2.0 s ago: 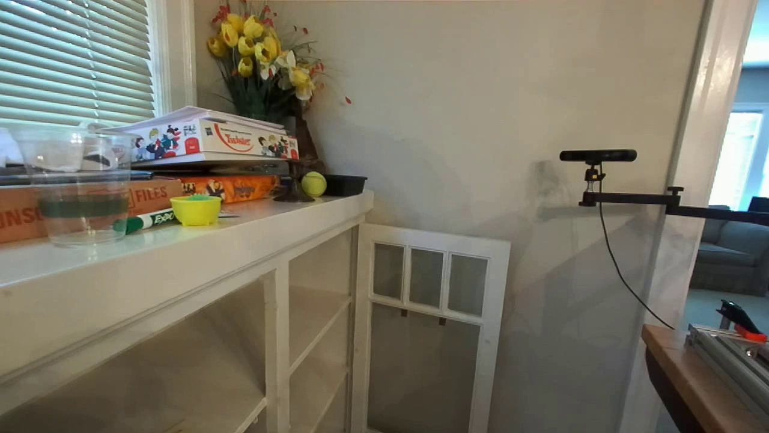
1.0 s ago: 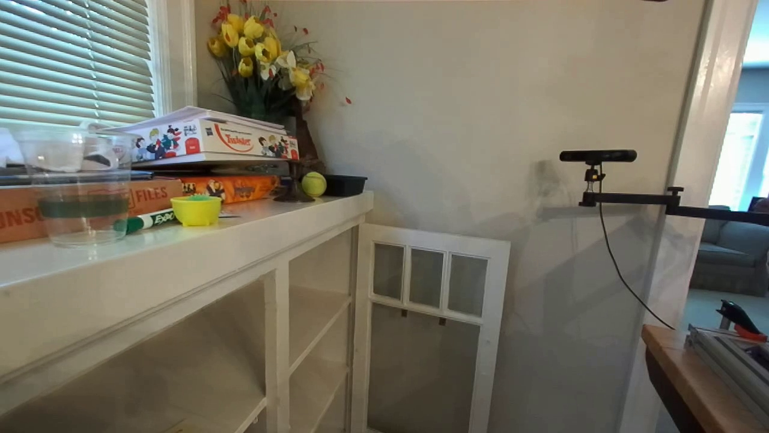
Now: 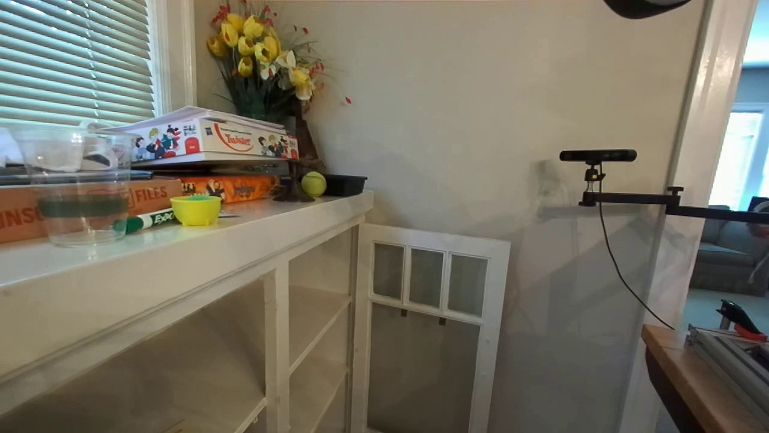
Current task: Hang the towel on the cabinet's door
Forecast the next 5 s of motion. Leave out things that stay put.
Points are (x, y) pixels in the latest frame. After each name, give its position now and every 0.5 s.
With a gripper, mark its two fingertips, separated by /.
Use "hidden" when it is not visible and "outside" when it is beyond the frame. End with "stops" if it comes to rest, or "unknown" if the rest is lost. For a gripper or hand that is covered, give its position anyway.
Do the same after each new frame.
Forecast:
gripper: outside outside outside outside/(22, 20) outside/(96, 50) (41, 99)/(126, 104) (50, 144)/(132, 140) (32, 149)/(120, 146) (32, 144)/(118, 144) (39, 159)/(122, 158) (37, 168)/(96, 167)

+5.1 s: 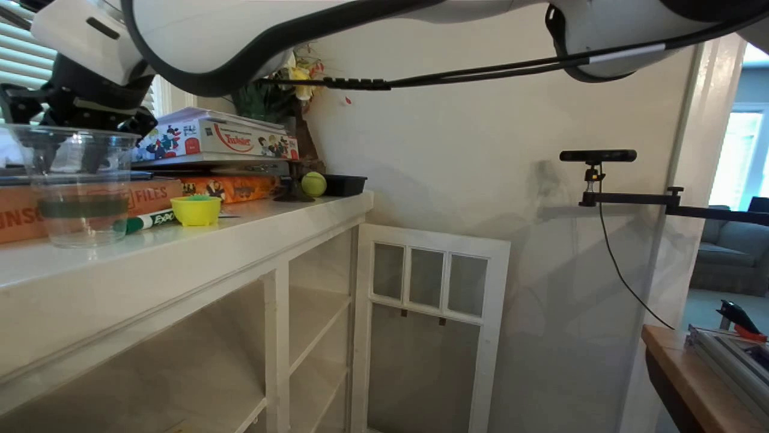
gripper: (41, 168)/(88, 167) (63, 167)/(64, 167) (3, 128)/(4, 128) outside (31, 116)/(70, 120) (44, 143)/(118, 146) (45, 162)/(124, 161) (31, 168)/(115, 167) (8, 168)/(97, 167) (4, 168)/(91, 163) (23, 160)/(104, 158)

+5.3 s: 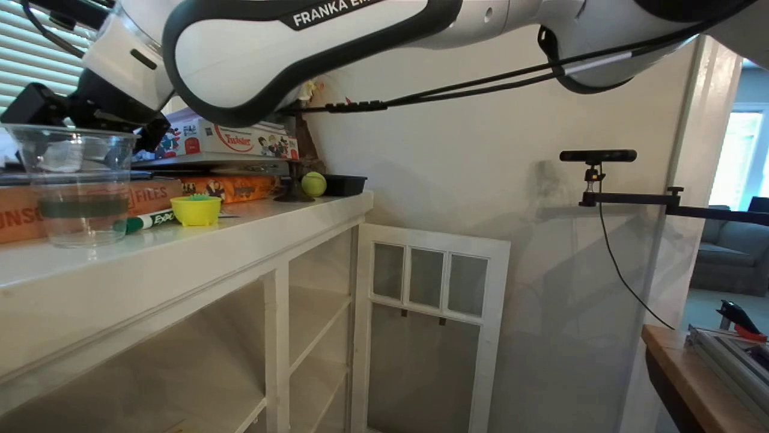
white towel with red print: (42, 154) (42, 154) (42, 154) (40, 151) (42, 128) (44, 104) (50, 96) (39, 115) (46, 103) (63, 87) (70, 91)
gripper: (28, 163)/(108, 165) (48, 168)/(99, 170) (55, 167)/(64, 168) (38, 154)/(41, 155) outside outside outside (17, 21)/(22, 23) outside outside outside

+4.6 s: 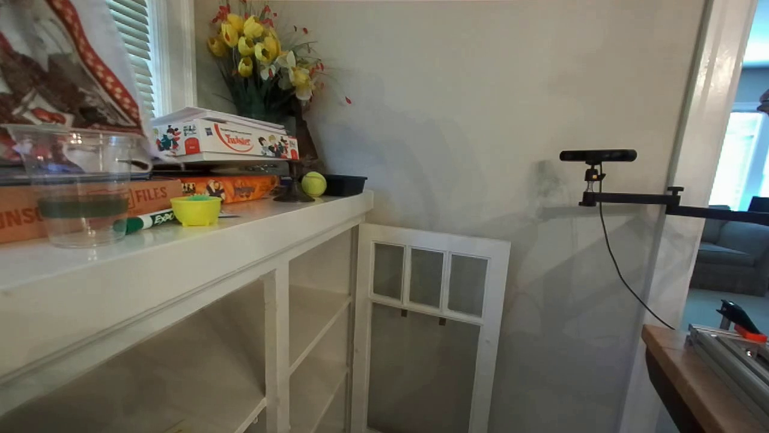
white towel with red print: (66, 84) (71, 93) (72, 95) (83, 88) (103, 85) (113, 82) (104, 83) (61, 86) (17, 105) (88, 168) (176, 193)
clear plastic cup: (79, 186) (79, 186) (79, 186) (79, 186) (81, 186) (96, 182) hidden hidden hidden hidden hidden

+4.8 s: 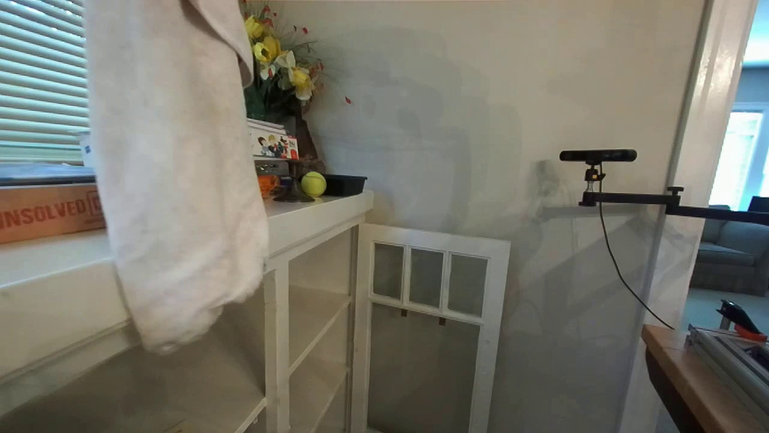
white towel with red print: (178, 166) (170, 229) (118, 232) (74, 256) (49, 301) (56, 262) (94, 231) (87, 238) (89, 232) (65, 259) (36, 379)

